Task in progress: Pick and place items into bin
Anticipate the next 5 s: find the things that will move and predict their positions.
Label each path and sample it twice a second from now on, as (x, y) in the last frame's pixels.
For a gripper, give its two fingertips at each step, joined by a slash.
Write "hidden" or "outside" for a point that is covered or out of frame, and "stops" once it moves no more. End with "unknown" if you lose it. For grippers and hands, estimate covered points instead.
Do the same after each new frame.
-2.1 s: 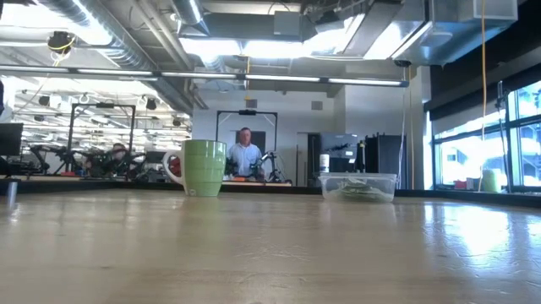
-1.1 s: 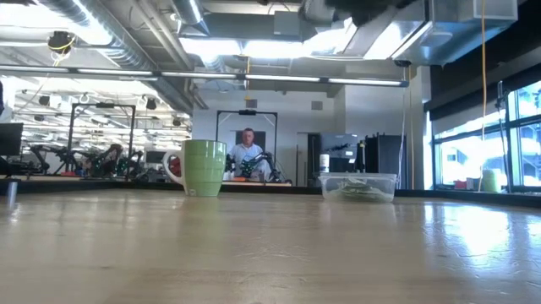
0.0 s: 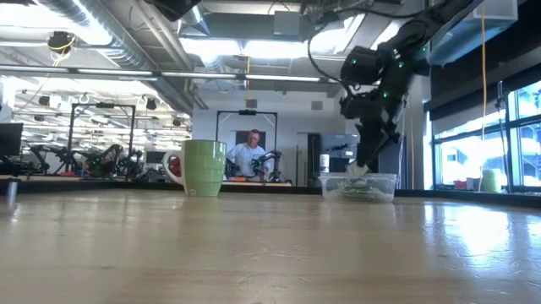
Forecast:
pale crumpled wrapper piece: (356, 171) (360, 184) stops
green tea bag wrapper: hidden hidden hidden hidden hidden hidden hidden hidden (300, 28) (306, 24) (310, 19)
robot's left gripper: (176, 7)/outside (160, 5)/outside outside outside outside outside (77, 51)/(77, 51) (250, 50)/(250, 50) (284, 27)/(284, 27) (292, 11)/(292, 11) (294, 5)/(294, 5)
robot's right gripper: (359, 165)/(360, 165) (363, 167)/(368, 166) (353, 131)/(360, 133) (350, 128)/(357, 131) (349, 128)/(357, 130) (350, 128)/(356, 130) (347, 124)/(352, 129) (318, 65)/(317, 76) (314, 36)/(306, 58) (297, 13)/(297, 43) (297, 23)/(297, 36)

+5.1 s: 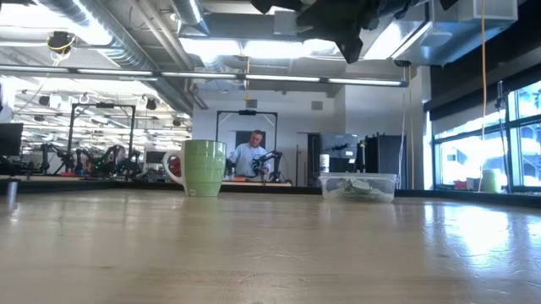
green tea bag wrapper: (310, 19) (327, 51) (343, 84) (359, 117) (361, 155) (360, 169) (359, 177) (358, 183) stops
robot's left gripper: (294, 3)/(294, 3) outside outside outside (199, 30)/(196, 21) (172, 40)/(169, 30) (160, 56)/(157, 48) (155, 50)/(152, 43) (158, 60)/(158, 55) (160, 75)/(161, 72) (153, 72)/(154, 69)
robot's right gripper: (297, 24)/(297, 35) (297, 29)/(297, 30) (305, 41)/(305, 42) (362, 130)/(362, 130) (367, 172)/(367, 172) (369, 177)/(374, 178) (379, 133)/(388, 134) (398, 111)/(406, 115) (406, 102)/(413, 107) (420, 95)/(426, 101) (431, 75)/(436, 84)

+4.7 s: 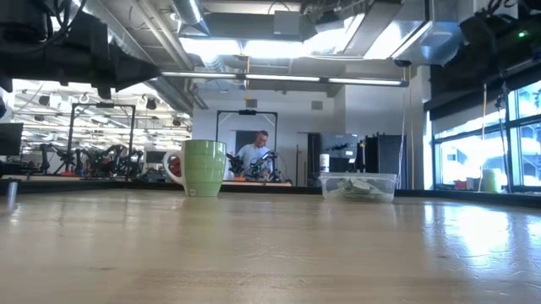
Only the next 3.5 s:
robot's right gripper: (427, 85)/(433, 92) (423, 79)/(428, 87) (411, 96)/(415, 104) stops

